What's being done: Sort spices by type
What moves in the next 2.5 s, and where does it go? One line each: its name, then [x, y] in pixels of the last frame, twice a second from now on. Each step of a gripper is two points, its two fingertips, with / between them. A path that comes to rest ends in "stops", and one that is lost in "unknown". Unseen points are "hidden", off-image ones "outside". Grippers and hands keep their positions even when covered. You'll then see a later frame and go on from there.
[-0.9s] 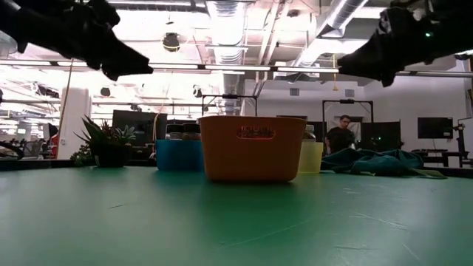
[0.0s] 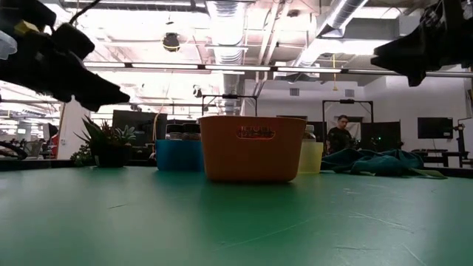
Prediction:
robot's left gripper: [128, 98]/[120, 92] [124, 105]/[114, 100] [122, 109]/[113, 104] stops
robot's right gripper: [371, 52]/[369, 62] [372, 68]/[370, 77] [374, 82]/[372, 89] stops

